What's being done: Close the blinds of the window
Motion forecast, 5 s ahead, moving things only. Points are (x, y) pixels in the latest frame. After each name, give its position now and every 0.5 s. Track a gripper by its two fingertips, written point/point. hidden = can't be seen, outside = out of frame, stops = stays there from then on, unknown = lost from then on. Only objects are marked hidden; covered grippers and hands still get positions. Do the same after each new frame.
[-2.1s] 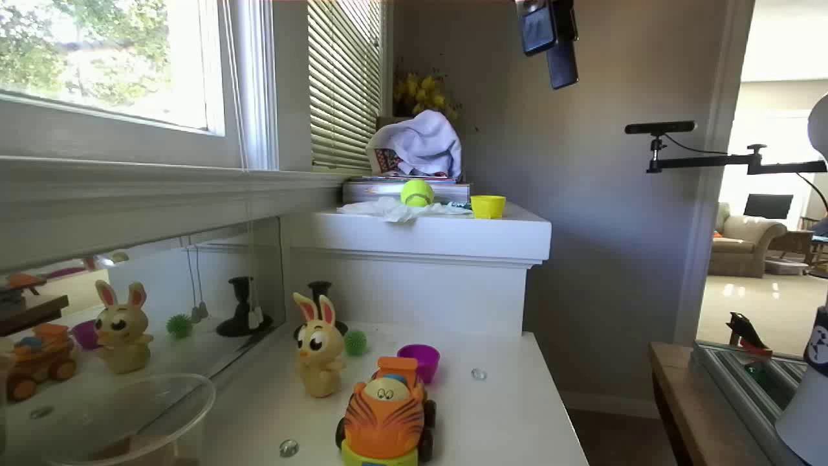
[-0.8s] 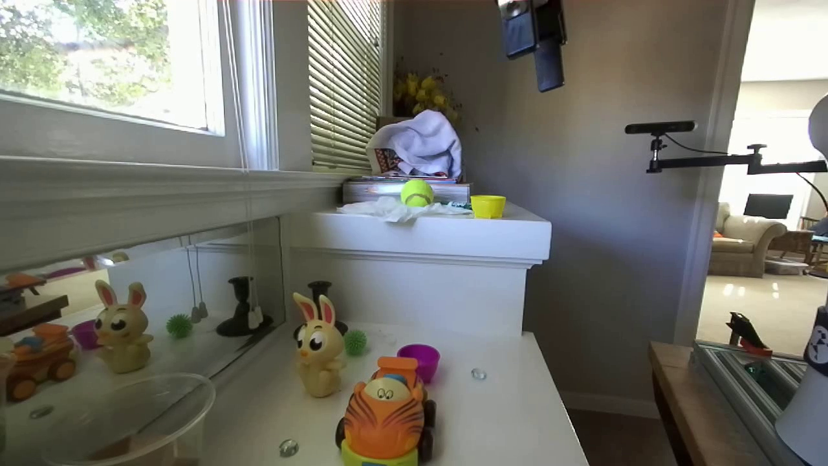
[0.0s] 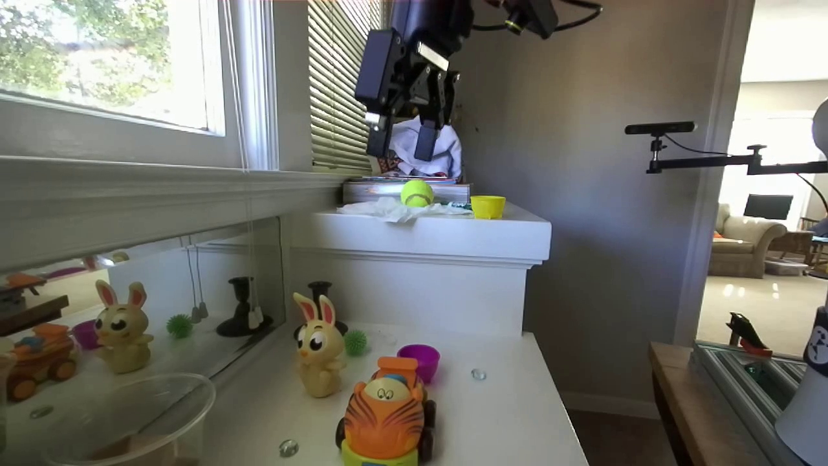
gripper: (422, 160)/(378, 157) (410, 176)/(369, 179) (386, 183)/(346, 187) (341, 190)/(304, 193) (314, 204)/(279, 211) (307, 207)/(271, 215) (287, 222)/(248, 232) (277, 225)/(238, 237) (261, 236)/(233, 246) (242, 246)/(236, 249) (234, 248)/(234, 248)

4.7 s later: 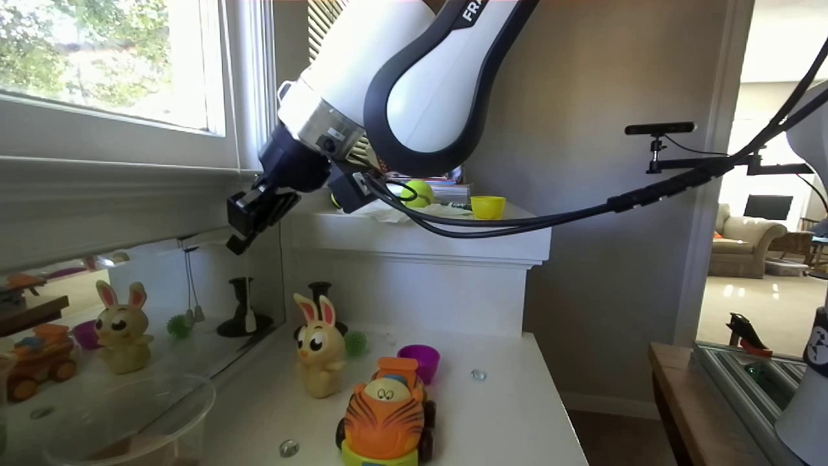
white pull cord with tassels: (239, 172) (234, 169) (204, 158) (167, 169) (70, 127) hidden hidden hidden hidden hidden hidden
gripper: (237, 248)/(236, 249) (229, 244)/(228, 244) (192, 206)/(191, 206) (166, 197)/(165, 197) (32, 46)/(29, 45) outside outside stops

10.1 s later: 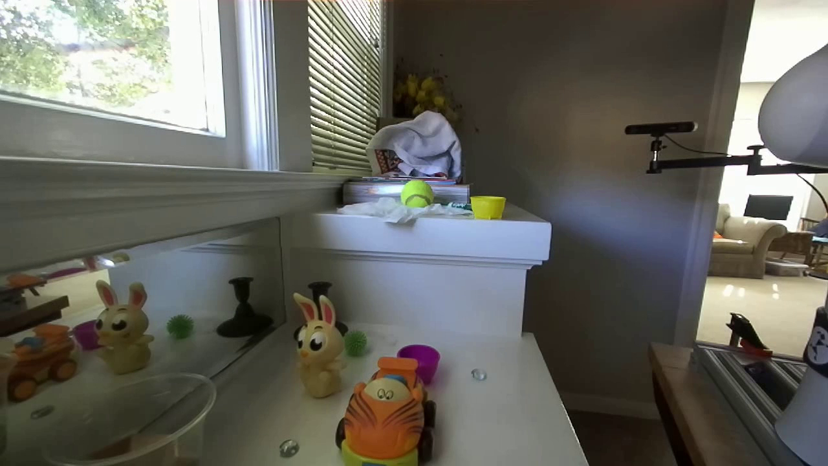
slatted window blinds: hidden hidden hidden (236, 7) (235, 11) (232, 12) (229, 12) (222, 15) (216, 18) (204, 23) (204, 23)

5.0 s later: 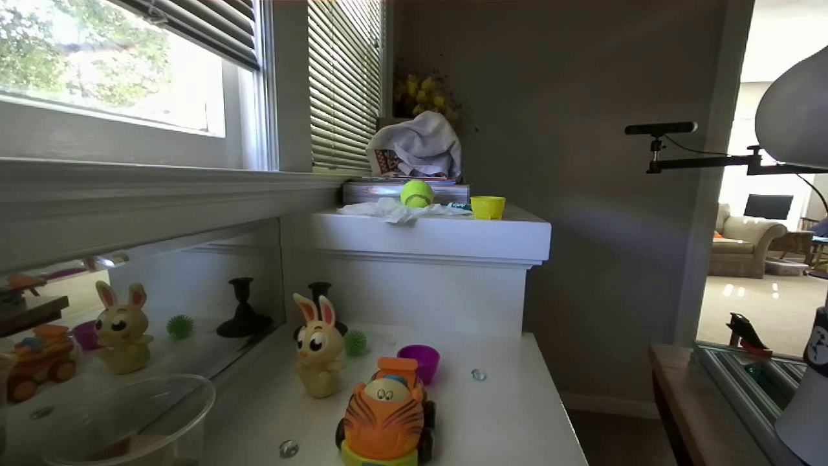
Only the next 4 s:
slatted window blinds: (204, 23) (200, 23) (201, 23) (185, 27) (184, 28) (194, 28) stops

